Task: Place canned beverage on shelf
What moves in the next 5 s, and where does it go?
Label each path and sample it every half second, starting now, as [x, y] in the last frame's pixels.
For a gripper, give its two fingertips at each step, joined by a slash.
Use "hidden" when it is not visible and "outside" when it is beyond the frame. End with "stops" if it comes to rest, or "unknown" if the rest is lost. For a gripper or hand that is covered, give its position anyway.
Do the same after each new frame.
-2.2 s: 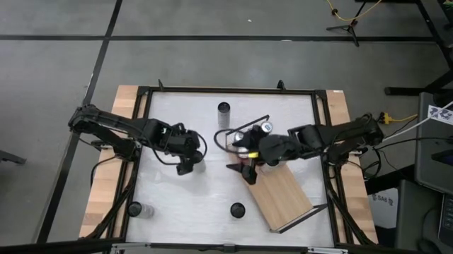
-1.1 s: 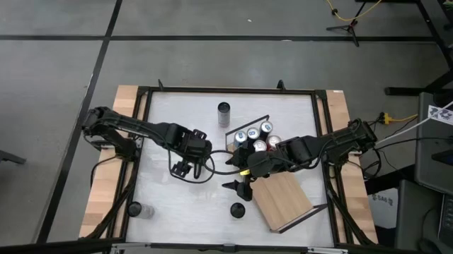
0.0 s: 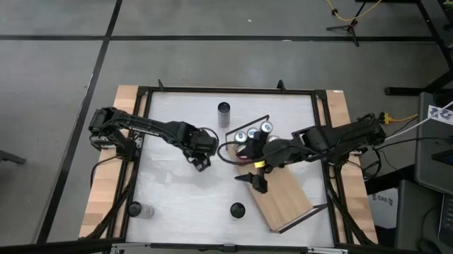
robot's left gripper: [193, 150]/[199, 159] [190, 153]/[202, 154] [191, 155]/[203, 154] [191, 154]/[205, 153] [192, 154]/[208, 152] [192, 153]/[208, 152] [195, 145]/[210, 145] [203, 133]/[216, 138] [196, 135]/[200, 150] [181, 150]/[182, 168] [179, 150]/[179, 169]
robot's right gripper: [235, 177]/[237, 156] [251, 170]/[247, 146] stops

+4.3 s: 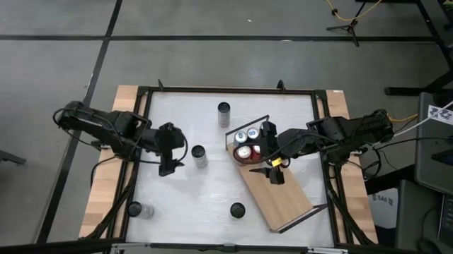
silver can with black top: [200, 156] [200, 156] [200, 156] [200, 156] [200, 156] hidden hidden hidden hidden hidden [257, 172]
robot's left gripper: [183, 147]/[185, 164] [180, 151]/[179, 169] [180, 149]/[180, 167] [181, 148]/[181, 165] [188, 146]/[188, 163] [195, 144]/[197, 160] [200, 146]/[202, 162] [200, 149]/[202, 160] [203, 156]/[205, 167] [218, 160]/[222, 171] [246, 161]/[249, 173]
robot's right gripper: [249, 169]/[248, 146] [249, 169]/[248, 146] [250, 169]/[248, 146] [250, 169]/[248, 146] [250, 169]/[248, 146] [250, 169]/[248, 146] [250, 169]/[248, 146] [252, 169]/[250, 146] [264, 158]/[264, 135] [284, 149]/[282, 125] [292, 149]/[289, 124]

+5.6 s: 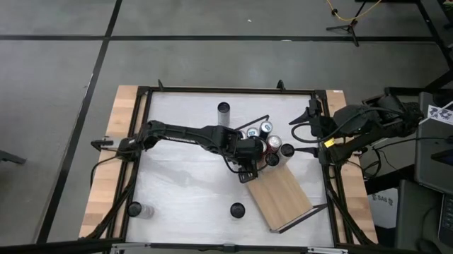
robot's left gripper: [247, 155]/[251, 166] [248, 158]/[251, 169] [248, 158]/[251, 170] [248, 157]/[252, 170] [252, 156]/[256, 170] [257, 156]/[262, 169] [261, 144]/[265, 159] [251, 133]/[255, 148] [214, 142]/[216, 148] [228, 175]/[228, 176] [238, 179]/[238, 179]
robot's right gripper: [293, 149]/[290, 125] [293, 149]/[290, 125] [293, 149]/[290, 125] [293, 149]/[290, 125] [293, 149]/[290, 125] [293, 149]/[290, 125] [292, 149]/[289, 125] [288, 151]/[285, 127] [278, 156]/[275, 133] [264, 163]/[261, 140] [254, 150]/[255, 129]

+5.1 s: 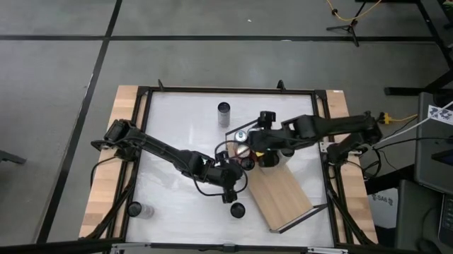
robot's left gripper: [239, 178]/[239, 178] [241, 172]/[241, 172] [241, 167]/[241, 167] [245, 162]/[245, 162] [240, 157]/[240, 157] [230, 122]/[230, 122] [222, 91]/[228, 97] [219, 84]/[229, 90] [219, 96]/[229, 102] [220, 99]/[229, 105] [221, 100]/[229, 106]
robot's right gripper: [252, 149]/[253, 128] [249, 151]/[249, 131] [252, 152]/[252, 133] [255, 151]/[254, 132] [260, 146]/[260, 126] [277, 132]/[279, 110] [292, 126]/[295, 104] stops

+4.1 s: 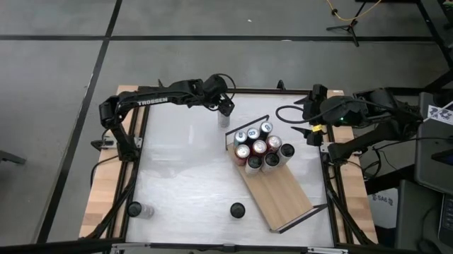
robot's left gripper: [219, 97]/[228, 104] [220, 99]/[229, 105] [221, 100]/[229, 106] [216, 101]/[227, 110] [218, 103]/[230, 114] [220, 102]/[232, 113] [219, 101]/[232, 112] [220, 100]/[233, 110] [215, 104]/[228, 114] [215, 109]/[227, 119] [221, 114]/[228, 119]
robot's right gripper: [291, 126]/[294, 104] [291, 127]/[294, 104] [291, 127]/[294, 104] [291, 127]/[294, 104] [291, 127]/[294, 104] [291, 127]/[294, 104] [291, 127]/[294, 104] [291, 127]/[294, 104] [291, 127]/[294, 104] [291, 127]/[294, 104] [286, 134]/[287, 111]

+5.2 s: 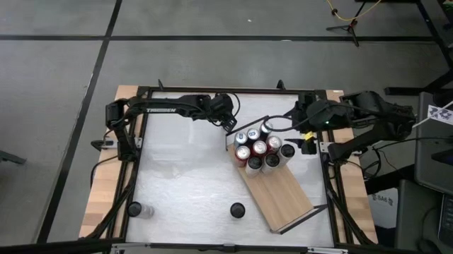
robot's left gripper: [223, 113]/[229, 119] [217, 102]/[222, 111] [215, 132]/[212, 144] [217, 162]/[213, 174] [212, 165]/[208, 176] [214, 163]/[210, 176] [214, 162]/[209, 178] [214, 156]/[210, 174] [203, 153]/[201, 170] [192, 163]/[198, 178] [194, 179]/[201, 193]
robot's right gripper: [285, 139]/[284, 116] [275, 143]/[275, 121] [249, 145]/[251, 123] [241, 151]/[244, 131] [235, 149]/[238, 128] [235, 149]/[238, 128] [236, 149]/[238, 128] [235, 149]/[237, 127] [227, 155]/[227, 133] [222, 154]/[221, 132] [220, 147]/[219, 127]

